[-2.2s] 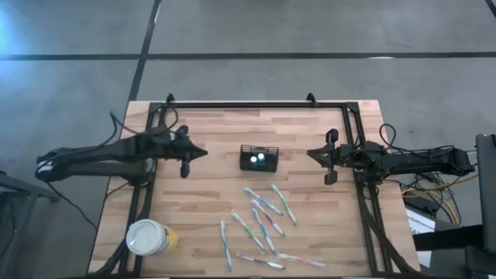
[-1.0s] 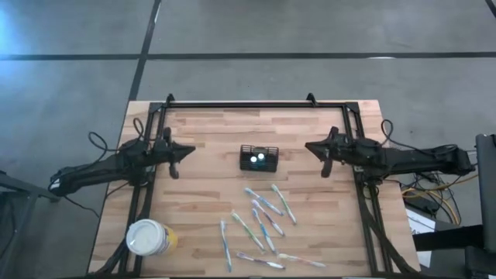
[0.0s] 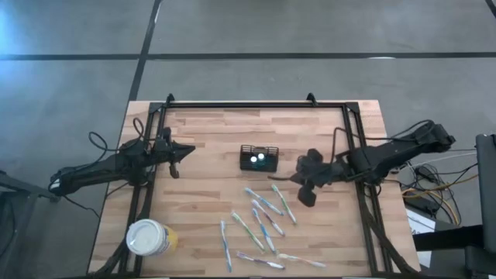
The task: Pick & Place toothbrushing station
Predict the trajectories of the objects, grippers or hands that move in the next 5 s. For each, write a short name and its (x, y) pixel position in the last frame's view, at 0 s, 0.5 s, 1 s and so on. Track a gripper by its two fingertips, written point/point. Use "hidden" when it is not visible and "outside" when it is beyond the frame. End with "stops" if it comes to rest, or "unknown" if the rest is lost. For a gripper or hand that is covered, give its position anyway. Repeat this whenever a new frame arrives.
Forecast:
blue and white toothbrush: (263, 201) (263, 201) (263, 201) hidden hidden hidden (272, 187) (296, 174) (312, 161) (308, 149) (290, 142)
green and white toothbrush: (284, 204) (284, 204) (284, 204) (284, 204) (284, 204) (288, 199) (292, 191) stops
robot's right gripper: (290, 181)/(290, 180) (282, 193)/(282, 192) (265, 203)/(266, 197) (263, 205)/(265, 197) (265, 206)/(266, 200) (265, 199)/(265, 198) (270, 186)/(270, 185) (295, 173)/(295, 173) (312, 164)/(312, 164) (306, 151)/(306, 150) (286, 145)/(286, 145)

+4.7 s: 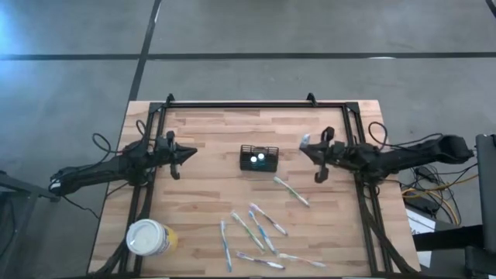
blue and white toothbrush: (303, 144) (282, 141) (277, 140) (272, 140) (269, 142) (268, 144) (268, 146) stops
robot's right gripper: (299, 146)/(299, 146) (279, 143)/(279, 142) (269, 144)/(269, 143) (270, 144)/(270, 143) (267, 147)/(267, 146) (266, 148)/(267, 144) (266, 148)/(268, 142) (269, 148)/(272, 142) (266, 156)/(269, 147) (262, 149)/(267, 138) (262, 147)/(264, 142)

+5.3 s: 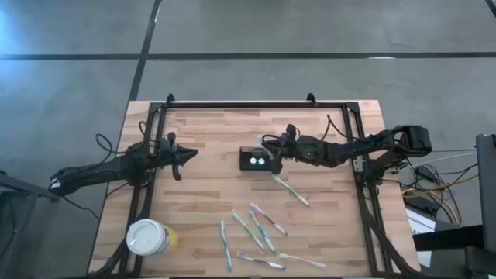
robot's right gripper: (262, 143)/(262, 143) (270, 138)/(270, 137) (271, 139)/(271, 139) (265, 145)/(266, 143) (265, 148)/(269, 141) (270, 147)/(275, 138) (284, 158)/(286, 147) (301, 158)/(301, 151) (299, 161)/(299, 161) (299, 175)/(299, 175) (303, 183)/(303, 183)

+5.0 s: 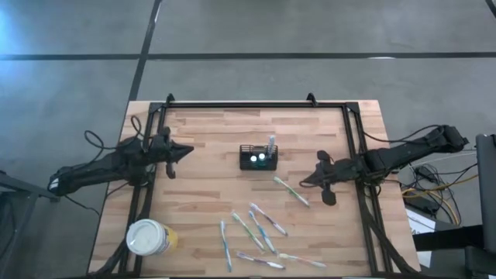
green and white toothbrush: (292, 191) (292, 191) (292, 191) (292, 191) (292, 191) (291, 189) (290, 185) (284, 178) (274, 169) (261, 163) (250, 159)
robot's left gripper: (194, 149)/(194, 149) (193, 147)/(193, 148) (193, 148)/(193, 149) (193, 148)/(193, 149) (193, 148)/(193, 149) (194, 150)/(194, 151) (195, 154)/(195, 154) (206, 155)/(206, 157) (219, 147)/(219, 159) (236, 150)/(234, 163) (251, 149)/(249, 162)
robot's right gripper: (303, 183)/(303, 183) (304, 189)/(304, 189) (297, 198)/(299, 191) (297, 199)/(301, 190) (299, 199)/(302, 190) (301, 194)/(302, 194) (294, 190)/(294, 189) (285, 178)/(285, 177) (272, 173)/(272, 172) (252, 164)/(252, 163) (250, 161)/(250, 160)

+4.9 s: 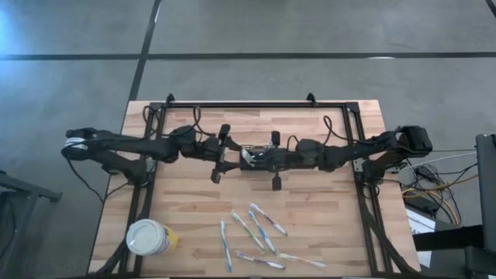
green and white toothbrush: (250, 159) (250, 159) (247, 159) (220, 156) (194, 152) (179, 152) (184, 155) (204, 152) (224, 148) (243, 145) (247, 147)
robot's left gripper: (248, 149)/(246, 163) (253, 151)/(251, 160) (250, 156)/(249, 158) (218, 154)/(218, 155) (187, 150)/(187, 152) (185, 152)/(185, 154) (189, 155)/(189, 156) (184, 149)/(184, 151) (213, 142)/(213, 144) (246, 140)/(246, 141) (252, 140)/(252, 142)
robot's right gripper: (250, 161)/(250, 160) (250, 161)/(250, 160) (250, 164)/(250, 160) (265, 164)/(265, 159) (298, 155)/(298, 155) (312, 152)/(312, 152) (313, 155)/(313, 155) (313, 149)/(313, 149) (312, 149)/(312, 149) (307, 152)/(307, 152) (306, 153)/(306, 153)

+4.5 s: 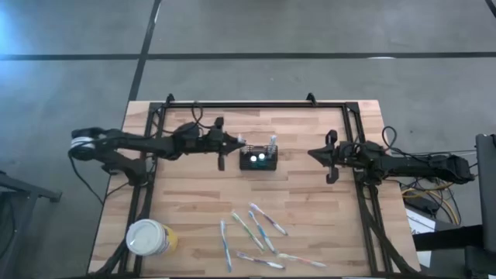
robot's left gripper: (246, 140)/(246, 141) (252, 140)/(252, 142) (253, 144)/(254, 146) (252, 143)/(253, 145) (252, 141)/(252, 148) (238, 132)/(238, 145) (185, 139)/(185, 140) (189, 147)/(189, 147) (196, 153)/(196, 153) stops
robot's right gripper: (307, 152)/(307, 152) (306, 153)/(306, 153) (308, 151)/(308, 151) (308, 150)/(308, 150) (308, 151)/(308, 150) (308, 151)/(308, 151) (308, 154)/(308, 154) (308, 154)/(308, 154) (307, 153)/(307, 153) (304, 168)/(304, 168) (293, 187)/(293, 187)

